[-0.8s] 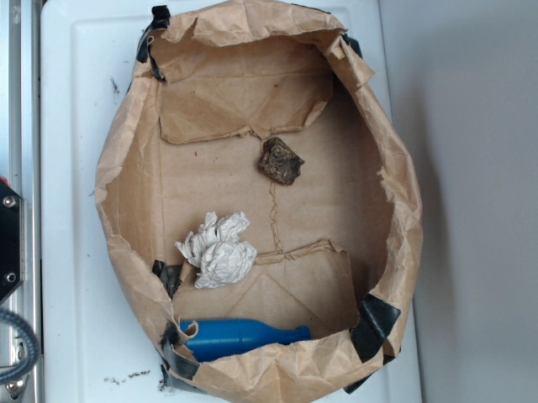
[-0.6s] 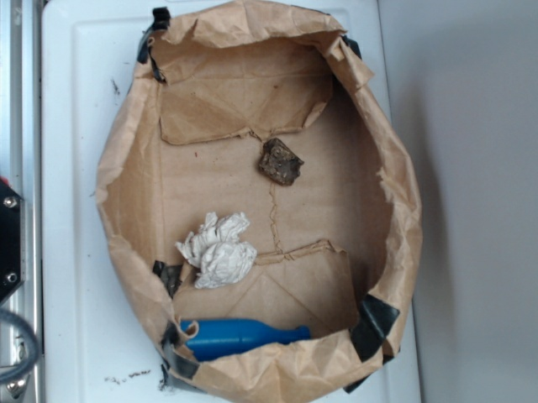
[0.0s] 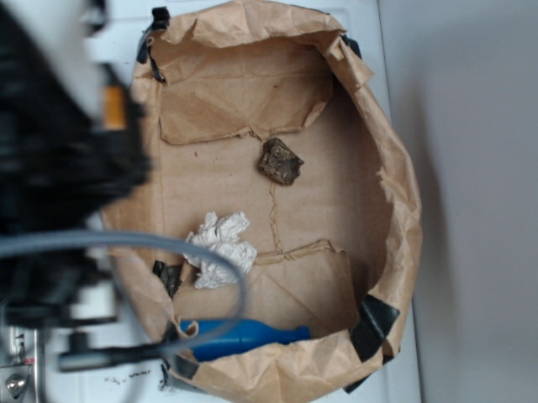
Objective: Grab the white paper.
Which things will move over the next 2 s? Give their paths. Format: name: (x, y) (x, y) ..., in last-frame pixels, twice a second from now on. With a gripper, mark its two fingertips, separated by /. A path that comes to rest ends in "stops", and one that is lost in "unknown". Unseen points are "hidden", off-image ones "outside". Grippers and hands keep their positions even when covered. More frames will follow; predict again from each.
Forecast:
black robot gripper: (4, 231)/(105, 239) (209, 224)/(316, 247) (201, 228)/(301, 255) (194, 231)/(285, 262) (187, 235)/(269, 270)

